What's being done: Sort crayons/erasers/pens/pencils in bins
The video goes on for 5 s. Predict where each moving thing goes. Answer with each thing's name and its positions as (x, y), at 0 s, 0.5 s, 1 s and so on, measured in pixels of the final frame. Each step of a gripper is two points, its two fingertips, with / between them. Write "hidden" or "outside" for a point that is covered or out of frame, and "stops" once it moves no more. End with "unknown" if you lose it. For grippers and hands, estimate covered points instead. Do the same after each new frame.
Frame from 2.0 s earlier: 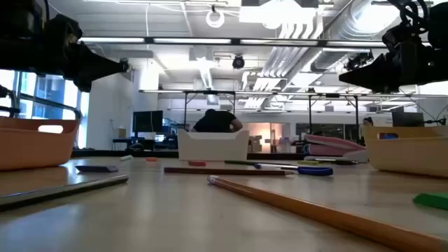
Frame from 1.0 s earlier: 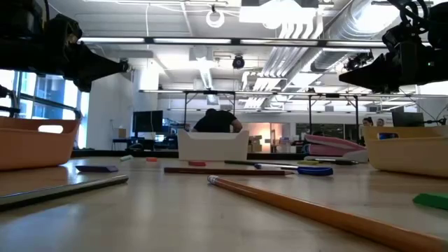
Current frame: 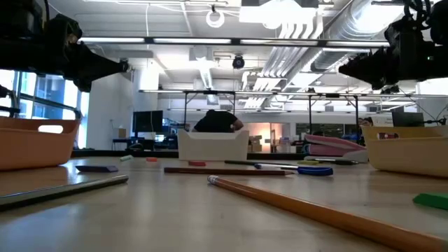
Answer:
robot's right gripper: (339, 70)/(339, 70) (340, 45)/(340, 45) (306, 64)/(306, 64) (293, 110)/(293, 110) (304, 146)/(306, 146) (304, 157)/(312, 157) (305, 166)/(310, 166) (311, 161)/(313, 161) (313, 131)/(315, 132) (382, 115)/(385, 116) (423, 167)/(426, 167)

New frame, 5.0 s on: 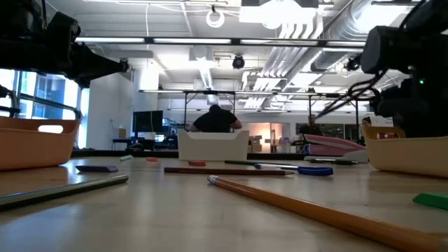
black pen: (335, 162) (335, 162) (335, 162) (335, 162) (335, 162) (335, 162) (335, 162) (324, 152) (298, 129) (271, 105) (223, 115)
robot's left gripper: (123, 68)/(123, 68) (123, 68)/(123, 68) (123, 68)/(123, 68) (123, 67)/(123, 67) (131, 77)/(131, 77) (136, 85)/(136, 85) stops
robot's right gripper: (423, 167)/(426, 167) (423, 153)/(431, 154) (351, 93)/(352, 94) (316, 111)/(316, 111) (333, 141)/(337, 143) (338, 154)/(343, 154) (341, 154)/(346, 154) (340, 164)/(346, 164) (343, 161)/(343, 161) (282, 106)/(283, 106) (232, 119)/(232, 119)

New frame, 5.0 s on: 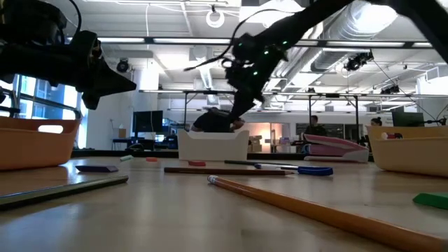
robot's left gripper: (136, 86)/(136, 86) (136, 86)/(136, 86) (136, 86)/(136, 86) (136, 86)/(136, 86) (137, 84)/(137, 84) (137, 82)/(137, 82) (137, 84)/(137, 84) (140, 86)/(140, 86) (142, 87)/(142, 87) (148, 88)/(148, 88) (154, 87)/(155, 86)
robot's right gripper: (232, 119)/(232, 119) (223, 144)/(223, 144) (223, 152)/(225, 152) (222, 126)/(223, 126) (230, 105)/(230, 105) (272, 124)/(272, 124) (290, 140)/(294, 141) (285, 131)/(287, 133) (291, 151)/(295, 151) (282, 166)/(287, 165) (286, 168)/(286, 168)

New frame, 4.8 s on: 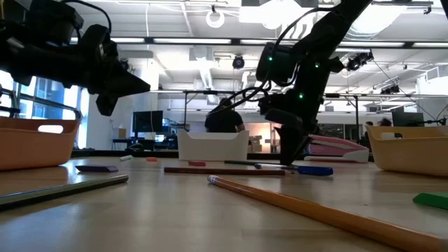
green pencil: (260, 164) (253, 150) (237, 104) (223, 57) (223, 51) (222, 46) (221, 44) (216, 60) (189, 69) (119, 61) (49, 53)
robot's left gripper: (152, 88)/(152, 88) (161, 83)/(162, 78) (169, 72)/(170, 63) (199, 54)/(202, 37) (214, 39)/(217, 27) (216, 28)/(216, 25) (216, 20)/(216, 20) (215, 43)/(215, 43) (207, 49)/(207, 49) (160, 43)/(160, 43) (86, 59)/(86, 59)
robot's right gripper: (285, 167)/(286, 167) (281, 157)/(281, 157) (242, 114)/(242, 115) (232, 74)/(232, 75) (232, 66)/(232, 66) (232, 65)/(232, 66) (231, 68)/(232, 77) (249, 66)/(251, 76) (262, 91)/(262, 91) (247, 96)/(247, 96) (244, 98)/(244, 98)

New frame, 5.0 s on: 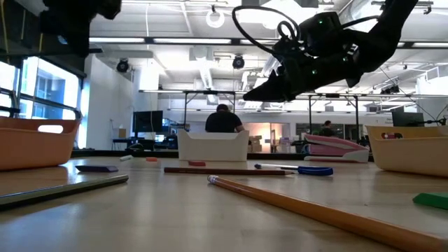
robot's left gripper: (86, 59)/(86, 59) (53, 104)/(53, 104) (45, 131)/(46, 131) (45, 148)/(45, 148) (43, 149)/(46, 149) (51, 125)/(52, 124) (129, 59)/(129, 59) (163, 55)/(163, 55) (169, 83)/(169, 83) (138, 122)/(140, 122) (125, 146)/(136, 145)
robot's right gripper: (244, 98)/(244, 98) (245, 100)/(245, 100) (245, 100)/(245, 100) (245, 100)/(245, 100) (245, 100)/(245, 100) (245, 100)/(245, 100) (246, 102)/(246, 102) (246, 103)/(246, 103) (249, 110)/(249, 110) (255, 122)/(255, 122) (256, 122)/(256, 122)

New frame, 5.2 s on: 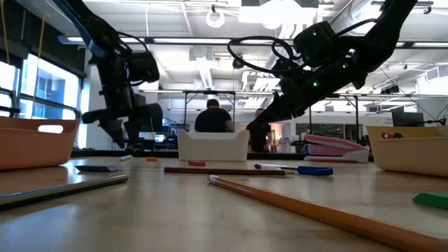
white pen: (127, 158) (130, 158) (129, 154) (144, 149) (171, 143) (198, 138) hidden hidden hidden hidden hidden
robot's left gripper: (122, 146)/(133, 145) (119, 158)/(128, 158) (123, 156)/(123, 156) (126, 128)/(127, 128) (178, 71)/(178, 71) (205, 117)/(205, 117) (203, 135)/(203, 135) (215, 120)/(215, 120) (215, 94)/(215, 94) (169, 74)/(169, 74) (154, 70)/(154, 70)
robot's right gripper: (256, 122)/(256, 122) (256, 122)/(256, 122) (256, 122)/(256, 122) (256, 122)/(256, 122) (255, 122)/(255, 122) (255, 122)/(255, 122) (255, 122)/(255, 122) (255, 121)/(255, 121) (250, 112)/(250, 112) (276, 99)/(276, 99) (299, 90)/(299, 90)

